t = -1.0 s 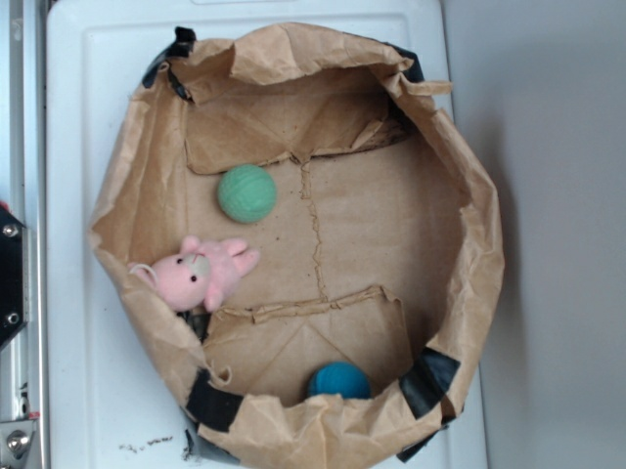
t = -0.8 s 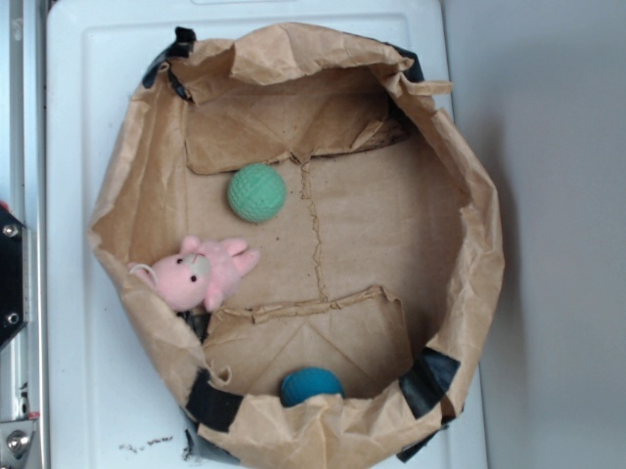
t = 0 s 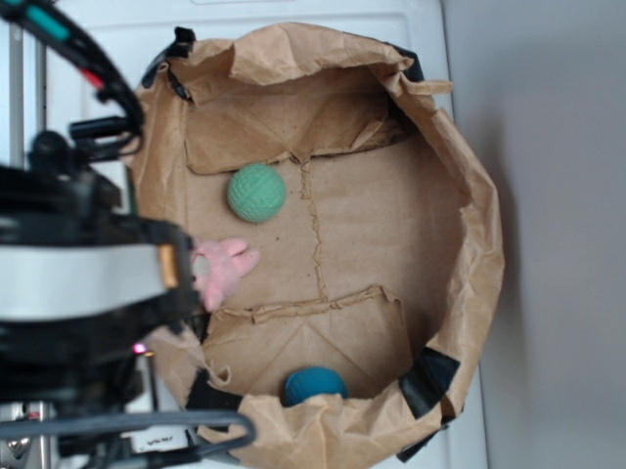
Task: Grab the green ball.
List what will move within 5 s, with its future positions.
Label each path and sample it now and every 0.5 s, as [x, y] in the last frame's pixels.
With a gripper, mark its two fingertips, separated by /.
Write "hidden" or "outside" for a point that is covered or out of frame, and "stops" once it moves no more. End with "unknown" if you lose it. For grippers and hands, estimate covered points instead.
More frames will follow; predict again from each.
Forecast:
green ball: [256, 192] [256, 192] hidden hidden hidden [256, 192] [256, 192] [256, 193] [256, 196] [259, 199] [248, 202]
robot's right gripper: [109, 247]/[121, 387] [179, 214]/[211, 336] [216, 168]/[254, 276] [218, 152]/[262, 251] [218, 153]/[262, 251] [252, 149]/[295, 234] [250, 122]/[291, 206] [241, 131]/[283, 209] [242, 148]/[287, 218] [254, 177]/[286, 219] [251, 186]/[278, 220]

